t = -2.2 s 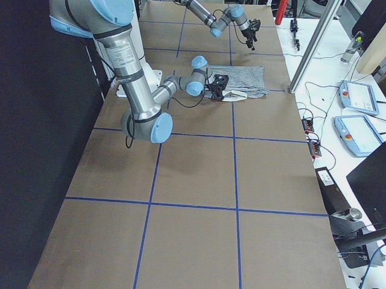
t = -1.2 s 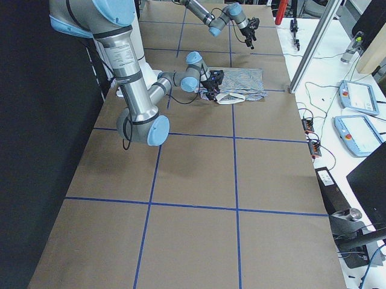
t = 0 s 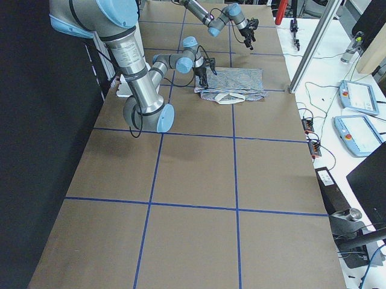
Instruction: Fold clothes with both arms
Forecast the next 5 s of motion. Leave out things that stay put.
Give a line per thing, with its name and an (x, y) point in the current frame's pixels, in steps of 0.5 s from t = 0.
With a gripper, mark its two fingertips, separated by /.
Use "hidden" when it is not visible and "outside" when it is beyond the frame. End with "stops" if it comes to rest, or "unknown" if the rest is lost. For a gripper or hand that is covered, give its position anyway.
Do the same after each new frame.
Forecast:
robot's right gripper: (207, 86)/(207, 90) (207, 88)/(207, 88) (205, 93)/(205, 93) (203, 97)/(203, 97) (204, 87)/(203, 91) (204, 84)/(204, 89) (204, 88)/(204, 92) (204, 90)/(204, 90) (204, 89)/(204, 89) (203, 95)/(203, 95) (201, 98)/(201, 98)

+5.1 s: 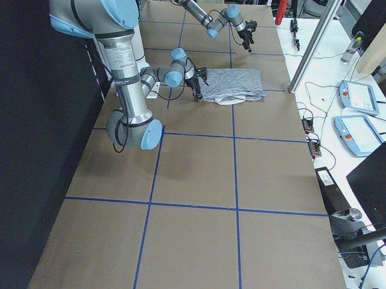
robot's left gripper: (252, 45)/(250, 53) (251, 46)/(249, 53) (233, 51)/(232, 55) (207, 61)/(208, 63) (197, 69)/(198, 71) (196, 70)/(197, 71) stops
robot's right gripper: (201, 97)/(201, 98) (201, 83)/(201, 93) (200, 80)/(199, 93) (201, 80)/(199, 93) (201, 80)/(200, 93) (201, 80)/(200, 93) (201, 81)/(200, 94) (201, 81)/(200, 94) (202, 81)/(199, 93) (204, 82)/(199, 91) (205, 87)/(200, 95)

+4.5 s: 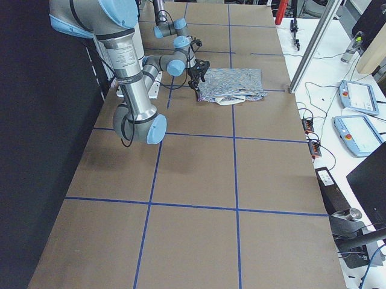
striped shirt with white collar: (231, 85) (231, 85) (231, 85) (231, 85) (231, 85) (232, 85) (223, 86) (212, 86) (202, 86) (204, 87) (206, 87)
robot's left gripper: (195, 72)/(195, 72) (195, 72)/(195, 72) (194, 72)/(194, 72) (193, 73)/(193, 73) (193, 73)/(193, 73) (193, 73)/(193, 73) (192, 65)/(192, 65) (183, 44)/(183, 44) (184, 51)/(184, 51) (197, 59)/(197, 59) (208, 61)/(208, 61)
robot's right gripper: (204, 82)/(199, 91) (205, 88)/(200, 95) (205, 91)/(200, 98) (204, 92)/(199, 99) (204, 93)/(201, 98) (203, 95)/(202, 95) (201, 88)/(200, 89) (185, 73)/(185, 73) (187, 77)/(186, 77) (203, 86)/(202, 86) (213, 89)/(212, 90)

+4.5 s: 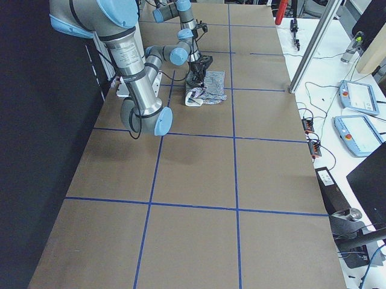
robot's left gripper: (198, 59)/(198, 59) (208, 61)/(208, 61) (215, 65)/(215, 65) (217, 68)/(217, 68) (218, 66)/(219, 68) (223, 55)/(222, 62) (223, 54)/(222, 61) (223, 54)/(222, 61) (222, 55)/(221, 61) (222, 55)/(221, 62) (217, 62)/(217, 69)
robot's right gripper: (203, 86)/(203, 86) (213, 89)/(213, 90) (216, 92)/(215, 92) (216, 93)/(216, 93) (218, 90)/(216, 93) (216, 80)/(211, 89) (208, 82)/(206, 90) (208, 85)/(207, 93) (221, 86)/(220, 94) (239, 94)/(238, 100) (246, 95)/(246, 103)

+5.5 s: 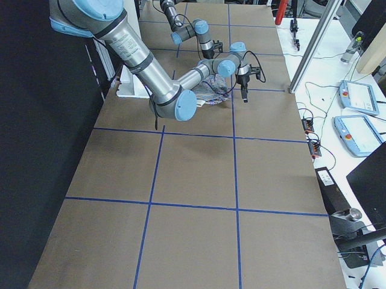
robot's left gripper: (214, 68)/(213, 75) (216, 70)/(216, 78) (226, 68)/(226, 76) (237, 59)/(236, 67) (240, 57)/(238, 64) (240, 57)/(238, 64) (239, 57)/(238, 64) (239, 56)/(237, 62) (232, 44)/(229, 51) (230, 18)/(225, 26) outside
robot's right gripper: (246, 94)/(246, 102) (246, 94)/(246, 102) (245, 94)/(245, 102) (239, 89)/(238, 98) (229, 92)/(228, 97) (227, 97)/(227, 98) (231, 101)/(231, 101) (236, 99)/(235, 103) (244, 101)/(245, 112) (241, 133)/(246, 147) (230, 168)/(235, 187)

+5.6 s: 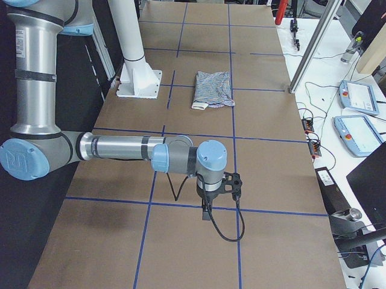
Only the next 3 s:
robot's left gripper: outside outside/(211, 2) stops

